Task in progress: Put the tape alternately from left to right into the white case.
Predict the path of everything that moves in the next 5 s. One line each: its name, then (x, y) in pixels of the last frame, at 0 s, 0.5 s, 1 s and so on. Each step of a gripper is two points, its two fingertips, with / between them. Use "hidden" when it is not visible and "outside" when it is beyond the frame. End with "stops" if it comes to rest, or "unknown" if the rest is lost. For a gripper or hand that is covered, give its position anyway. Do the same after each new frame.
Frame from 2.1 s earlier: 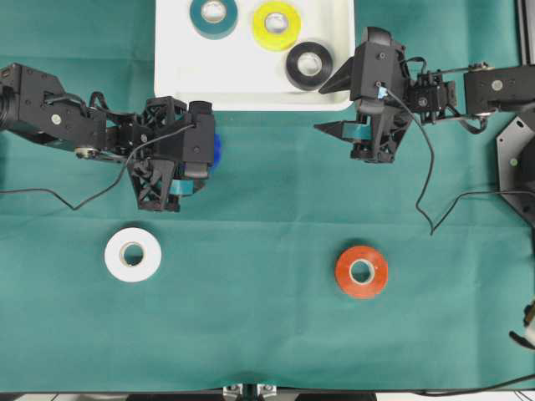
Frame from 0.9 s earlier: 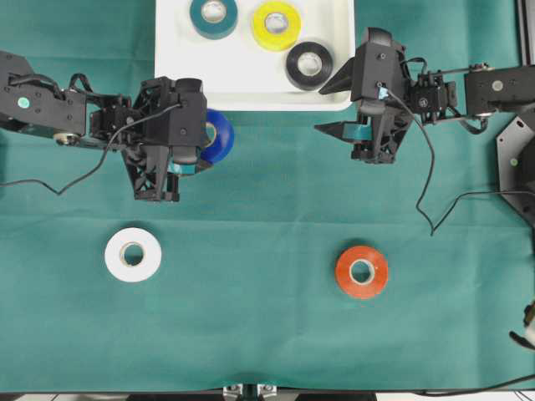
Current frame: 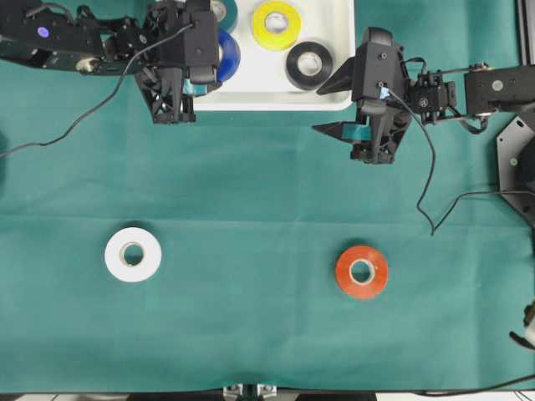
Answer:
blue tape roll: (214, 56) (214, 57) (224, 71) stops
robot's left gripper: (223, 70)/(224, 75) (223, 70)/(223, 75) (219, 46)/(221, 105) (216, 49)/(218, 109) (215, 54)/(216, 114) (215, 55)/(216, 115) (215, 57)/(216, 117) (217, 63)/(216, 124) (209, 89)/(208, 148) (209, 103)/(207, 163) (207, 104)/(206, 164)
robot's right gripper: (315, 132)/(322, 89) (315, 132)/(322, 89) (315, 132)/(322, 89) (315, 132)/(322, 89) (318, 160)/(321, 117) (337, 209)/(335, 165) (353, 255)/(346, 211) (362, 266)/(353, 223) (363, 266)/(355, 223) (366, 268)/(361, 227) (356, 270)/(352, 231)

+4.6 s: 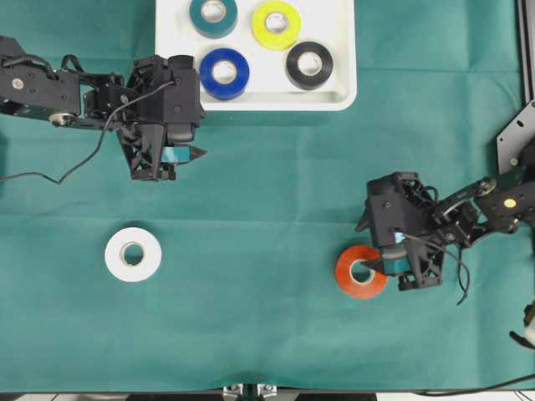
red tape roll: (361, 272) (360, 270) (354, 268) (343, 266) (332, 224) (316, 132) (318, 70) (320, 20) (320, 19) (319, 17) (315, 13)
robot's right gripper: (365, 269)/(360, 227) (355, 268)/(352, 233) (350, 261)/(348, 245) (336, 260)/(334, 242) (324, 217)/(324, 200) (313, 111)/(318, 95) (325, 31)/(332, 16) (319, 7)/outside (321, 5)/outside (316, 13)/outside (316, 18)/outside

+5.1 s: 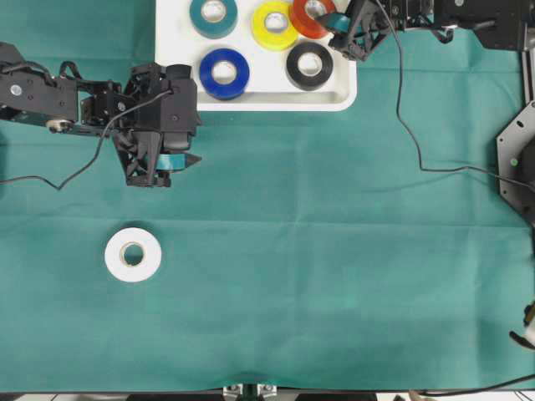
robot's left gripper: (205, 110)/(202, 170) (205, 111)/(202, 170) (205, 111)/(202, 170) (205, 111)/(202, 171) (205, 112)/(202, 171) (198, 129)/(194, 188) (181, 149)/(172, 209) (171, 171)/(158, 230) (154, 192)/(144, 250) (143, 208)/(135, 265) (143, 209)/(136, 265)
robot's right gripper: (316, 21)/outside (316, 63)/(331, 23) (313, 128)/(319, 84) (315, 173)/(314, 128) (317, 176)/(315, 132) stops

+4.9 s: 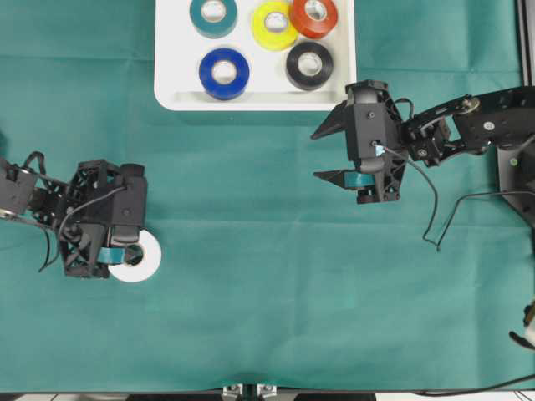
white tape roll: (133, 255) (133, 255) (134, 255) (142, 238) (167, 188) (208, 128) (248, 81) (268, 52) (268, 48) stops
robot's left gripper: (142, 208)/(134, 264) (142, 223)/(139, 251) (141, 234)/(140, 238) (144, 227)/(143, 232) (175, 161)/(175, 165) (213, 103)/(213, 108) (257, 57)/(258, 62) (272, 27)/(273, 32) (274, 23)/(275, 36) (267, 6)/(274, 64) (257, 15)/(263, 73)

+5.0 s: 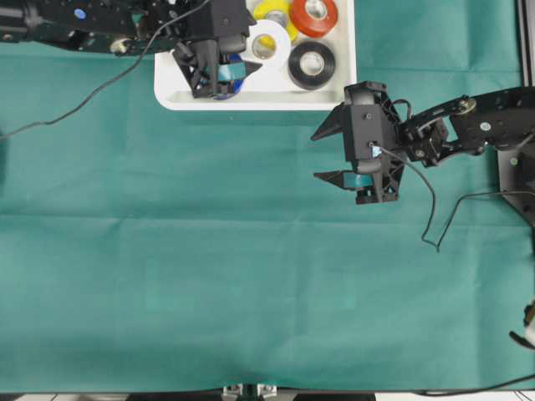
robot's left gripper: (257, 15)/(263, 73) (244, 59)/(243, 117) (217, 114)/(209, 171) (200, 130)/(192, 186) (202, 130)/(193, 186) (192, 132)/(183, 190) (164, 130)/(154, 189) (127, 125)/(119, 185) (82, 114)/(75, 178) (68, 112)/(62, 175) (57, 102)/(54, 165)
robot's right gripper: (318, 179)/(315, 135) (317, 179)/(315, 136) (317, 179)/(315, 135) (317, 179)/(314, 135) (317, 179)/(314, 135) (317, 179)/(315, 136) (333, 177)/(330, 133) (346, 176)/(344, 131) (375, 170)/(373, 123) (401, 161)/(403, 114) (424, 152)/(428, 105)

